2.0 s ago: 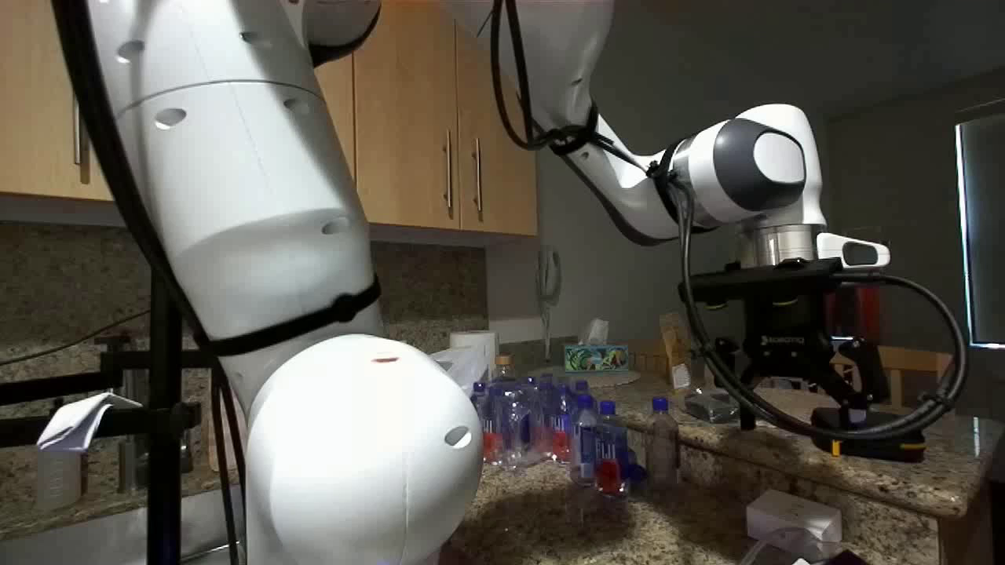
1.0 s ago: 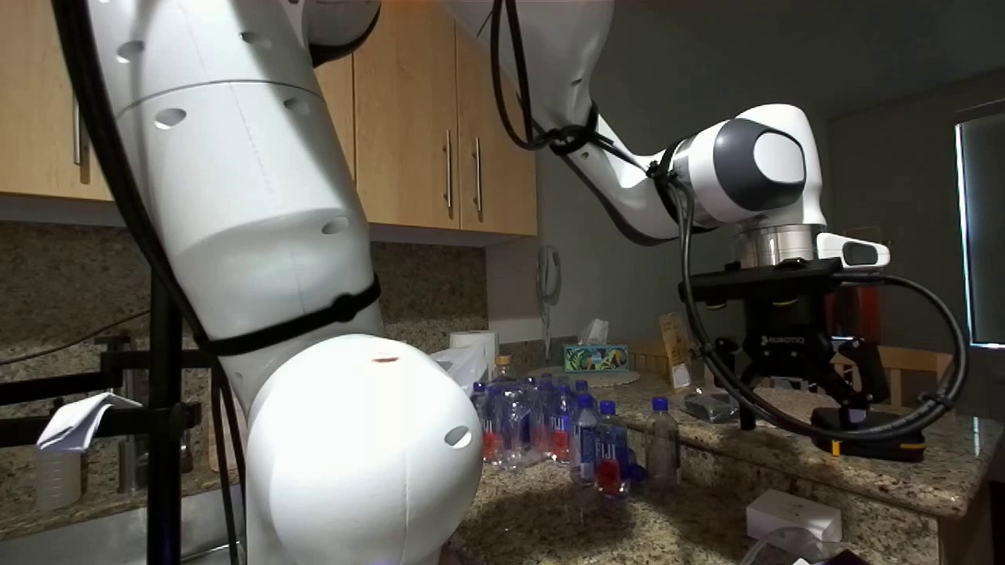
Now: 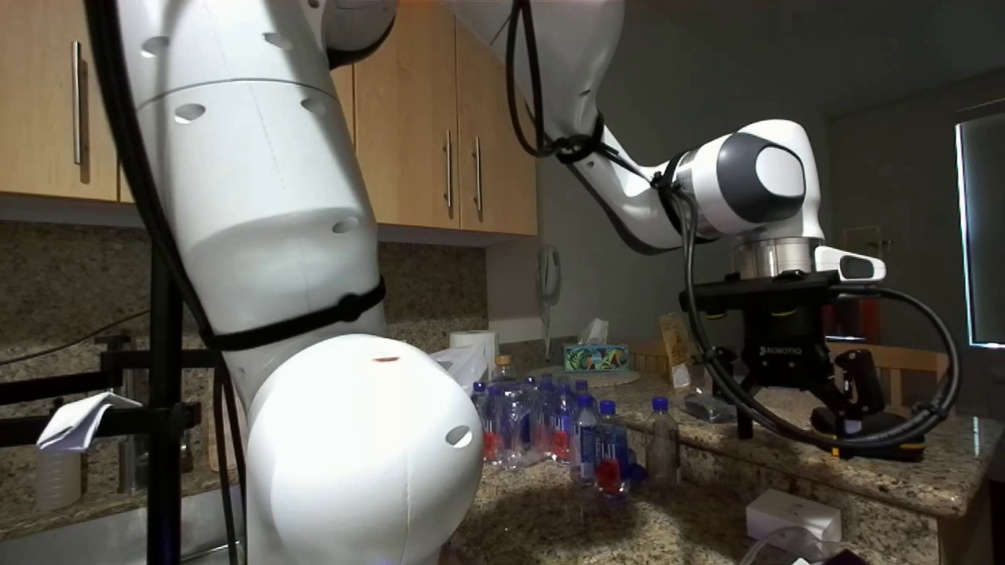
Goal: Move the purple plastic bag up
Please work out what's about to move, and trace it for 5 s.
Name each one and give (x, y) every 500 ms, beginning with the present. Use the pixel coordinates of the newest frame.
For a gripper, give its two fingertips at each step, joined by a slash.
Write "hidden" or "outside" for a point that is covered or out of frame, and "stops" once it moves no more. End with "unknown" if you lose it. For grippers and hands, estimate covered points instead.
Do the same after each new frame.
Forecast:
gripper: (844, 459)/(751, 442) (808, 480)/(733, 473) (867, 485)/(792, 494) (813, 544)/(744, 548) (772, 560)/(713, 563) (776, 539)/(725, 549) (808, 514)/(764, 534) (825, 523)/(783, 547) (846, 525)/(806, 559) (835, 559)/outside (851, 547)/outside

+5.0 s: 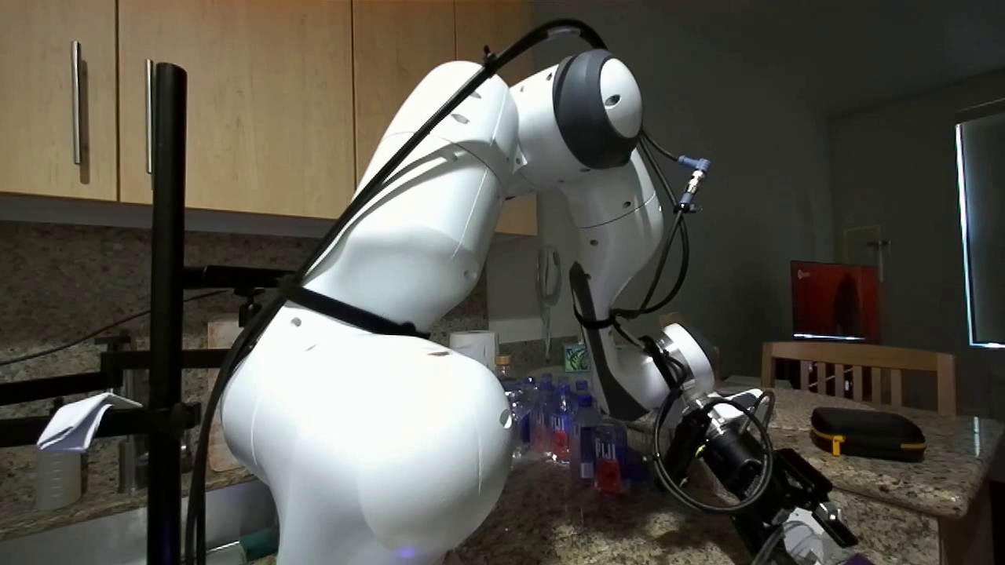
purple plastic bag: (826, 562) (829, 562) (829, 563) (829, 563) (837, 561) (843, 561) (844, 562) (845, 563) (845, 563) (845, 563) (780, 549)
gripper: (851, 547)/outside (861, 546)/outside outside outside (853, 541)/(851, 545) (835, 483)/(834, 488) (825, 471)/(824, 474) (894, 502)/(869, 527) outside outside outside

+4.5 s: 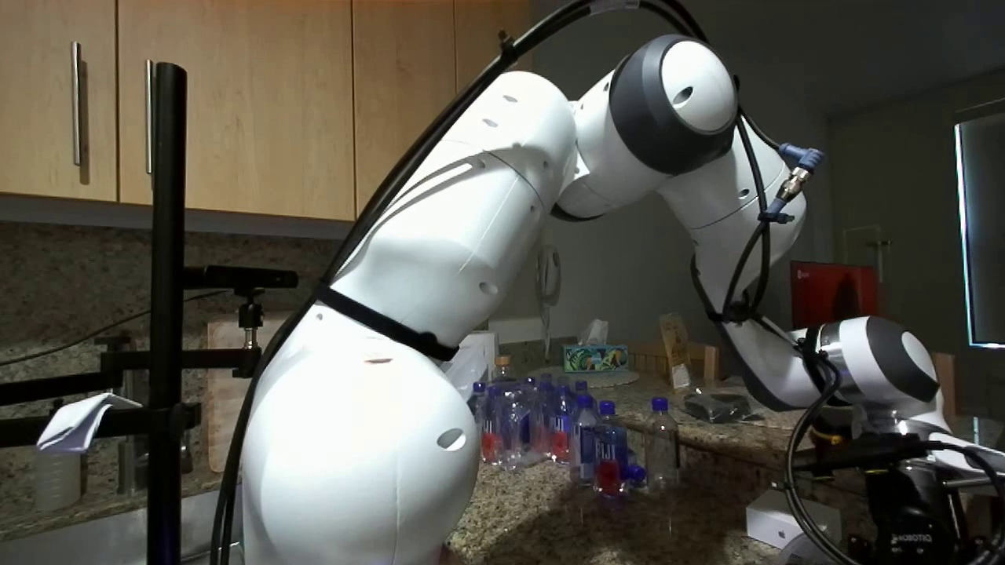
purple plastic bag: (845, 563) (776, 548) (707, 532) (708, 527) (708, 527) (708, 527) (706, 526) (706, 526) (707, 526) (710, 529) (718, 534)
gripper: outside outside (780, 563)/(717, 543) (779, 454)/(718, 454) (773, 469)/(710, 464) (734, 489)/(676, 480) (710, 490)/(656, 482) (723, 491)/(671, 492) (728, 471)/(678, 481) (738, 485)/(686, 497) (728, 500)/(691, 509)

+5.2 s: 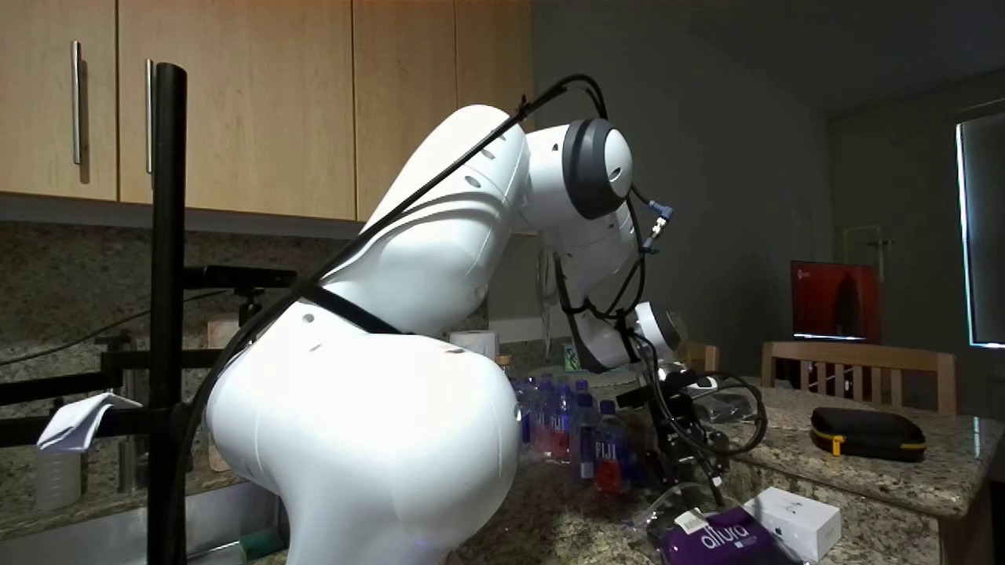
purple plastic bag: (722, 535) (721, 537) (720, 532) (717, 521) (714, 505) (712, 473) (710, 442) (710, 416) (711, 398) (712, 405) (725, 406)
gripper: (722, 505)/(696, 511) (711, 514)/(708, 514) (710, 516)/(706, 516) (724, 480)/(718, 479) (733, 467)/(728, 466) (730, 435)/(725, 434) (730, 401)/(725, 400) (730, 379)/(726, 378) (724, 357)/(720, 357) (719, 370)/(715, 370) (734, 357)/(730, 358)

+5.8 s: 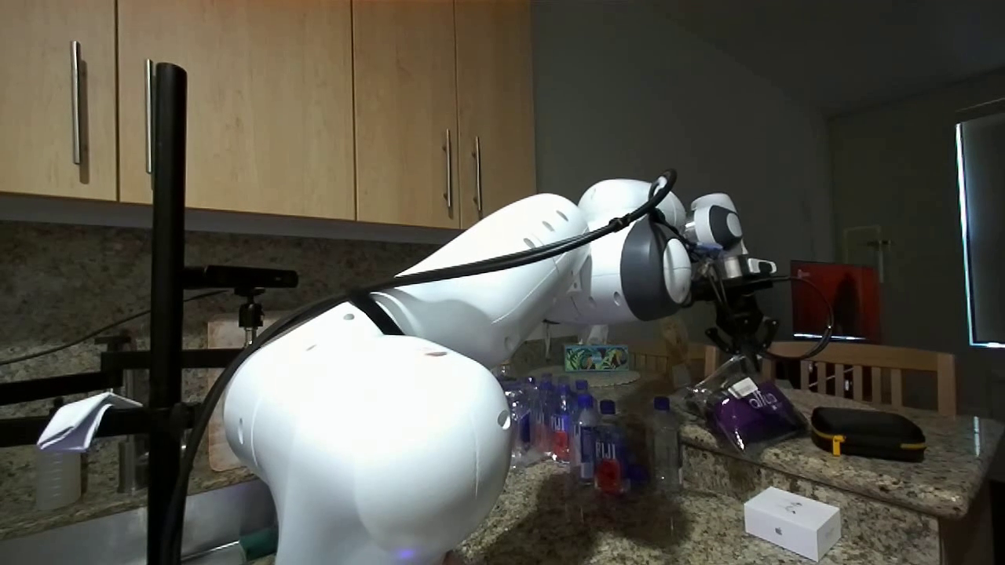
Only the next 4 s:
purple plastic bag: (744, 408) (737, 401) (730, 395) (738, 394) (738, 389) (752, 384) (758, 410) stops
gripper: (760, 372)/(749, 373) (771, 366)/(736, 369) (780, 354)/(732, 358) (788, 355)/(740, 356) (774, 362)/(727, 353) (777, 350)/(732, 337) (748, 371)/(704, 361) (741, 365)/(697, 359) (742, 357)/(696, 355)

